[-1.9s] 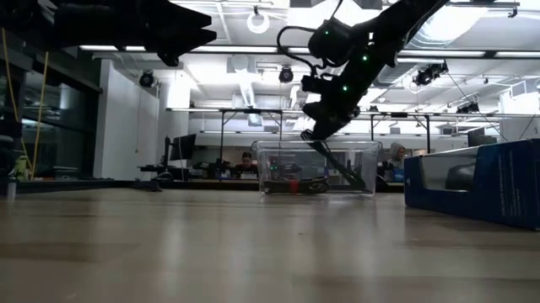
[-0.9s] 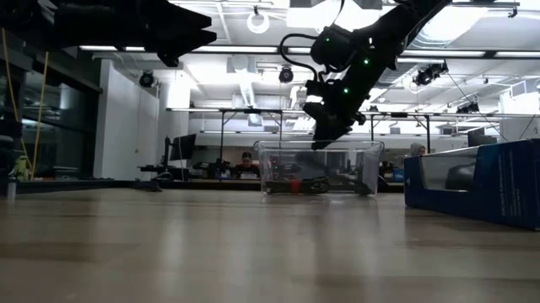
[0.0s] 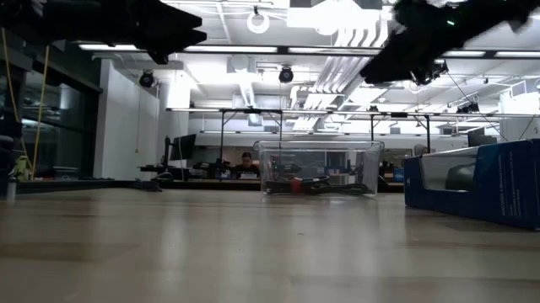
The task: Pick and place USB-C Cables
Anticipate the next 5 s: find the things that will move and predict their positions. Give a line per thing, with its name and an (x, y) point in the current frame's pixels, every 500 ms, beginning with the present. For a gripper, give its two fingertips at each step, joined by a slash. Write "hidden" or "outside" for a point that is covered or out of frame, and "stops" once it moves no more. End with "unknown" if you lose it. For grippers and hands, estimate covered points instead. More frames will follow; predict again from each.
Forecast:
robot's left gripper: (206, 35)/(202, 24) (207, 38)/(203, 28) (206, 49)/(204, 40) (200, 63)/(205, 55) (154, 138)/(166, 138) (142, 174)/(152, 174) (142, 176)/(152, 175) (142, 178)/(151, 177) (148, 186)/(155, 185) (139, 190)/(145, 188) (142, 186)/(143, 186)
robot's right gripper: (362, 74)/(366, 79) (383, 54)/(381, 66) (386, 43)/(381, 56) (387, 36)/(382, 49) (385, 40)/(381, 52) (385, 42)/(381, 54) (384, 43)/(381, 56) (384, 43)/(381, 56) (384, 47)/(381, 59) stops

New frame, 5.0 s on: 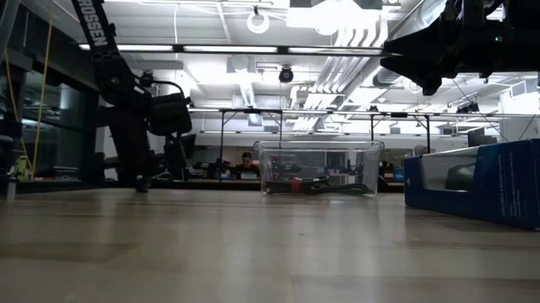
dark navy cable bundle: (142, 184) (158, 164) (217, 98) (233, 60) (248, 66) (264, 73) (291, 86) (324, 130) (327, 147) (319, 165) (322, 172)
robot's left gripper: (142, 186)/(143, 186) (159, 168)/(159, 168) (229, 85)/(229, 85) (215, 64)/(215, 64) (213, 59)/(213, 59) (213, 60)/(213, 60) (283, 87)/(283, 87) (315, 128)/(315, 128) (317, 144)/(317, 144) (305, 163)/(305, 163) (308, 161)/(309, 161)

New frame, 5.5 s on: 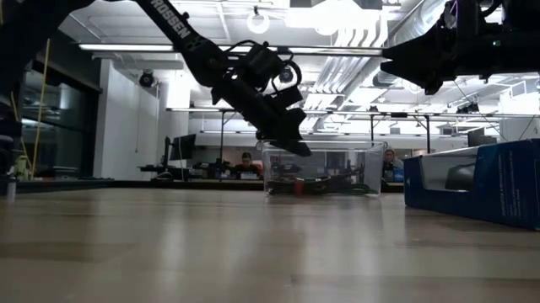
robot's left gripper: (306, 154)/(309, 155) (277, 102)/(283, 100) (219, 58)/(219, 50) (202, 45)/(196, 35) (197, 44)/(189, 33) outside outside outside outside outside (94, 143)/(93, 143)
robot's right gripper: (382, 55)/(381, 65) (382, 55)/(381, 64) (383, 49)/(381, 59) (387, 28)/(383, 42) (387, 28)/(383, 42) (388, 28)/(383, 42) (388, 30)/(383, 43) (386, 37)/(382, 49) (385, 43)/(381, 54) stops

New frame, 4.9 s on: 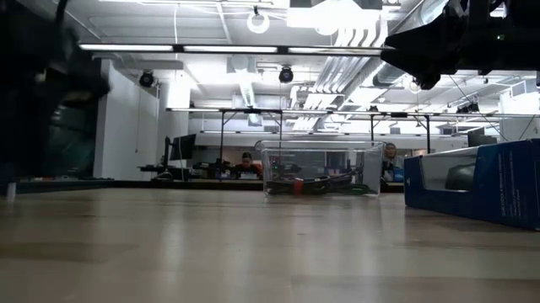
clear plastic bin: (322, 168) (322, 168) (322, 168) (322, 168) (322, 168) (316, 168) (308, 168) (300, 167) stops
black cable with red strap: (299, 187) (299, 187) (299, 187) (299, 187) (299, 187) (293, 187) (286, 186) (279, 186) stops
dark green cable bundle: (342, 189) (342, 189) (342, 189) (342, 189) (342, 189) (335, 188) (327, 188) (318, 188) stops
dark navy cable bundle: (323, 182) (323, 182) (323, 182) (323, 182) (323, 182) (317, 182) (310, 182) (302, 182) stops
teal cable bundle: (59, 153) (162, 105) (225, 70) (225, 67) (283, 89) (294, 114) (289, 140) (283, 165) (286, 165) (288, 179) (288, 180)
robot's left gripper: (32, 175)/(31, 175) (240, 50)/(240, 50) (232, 58)/(232, 58) (232, 57)/(232, 57) (287, 63)/(287, 63) (337, 127)/(337, 127) (325, 141)/(325, 141) (291, 164)/(291, 164) (291, 165)/(293, 165) (289, 152)/(296, 150) (293, 51)/(294, 40)
robot's right gripper: (385, 43)/(381, 54) (385, 44)/(381, 56) (384, 44)/(381, 55) (384, 45)/(381, 56) (383, 49)/(381, 59) (382, 55)/(381, 64) stops

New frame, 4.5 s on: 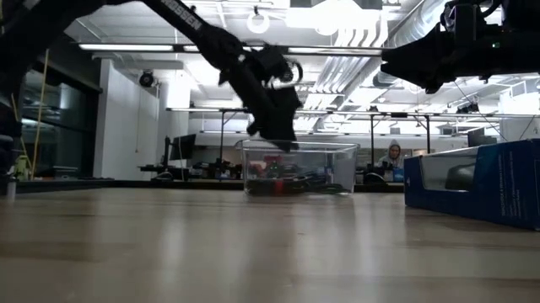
robot's left gripper: (289, 152)/(296, 150) (293, 51)/(294, 40) (211, 32)/(205, 20) (173, 18)/(164, 5) (135, 4)/(135, 3) (128, 50)/(128, 50) (138, 65)/(138, 65) stops
robot's right gripper: (382, 57)/(381, 66) (382, 56)/(381, 65) (382, 53)/(381, 62) (382, 50)/(381, 60) (383, 49)/(381, 59) (383, 46)/(381, 57) (387, 63)/(387, 64) (416, 58)/(416, 58) (420, 73)/(420, 73) stops

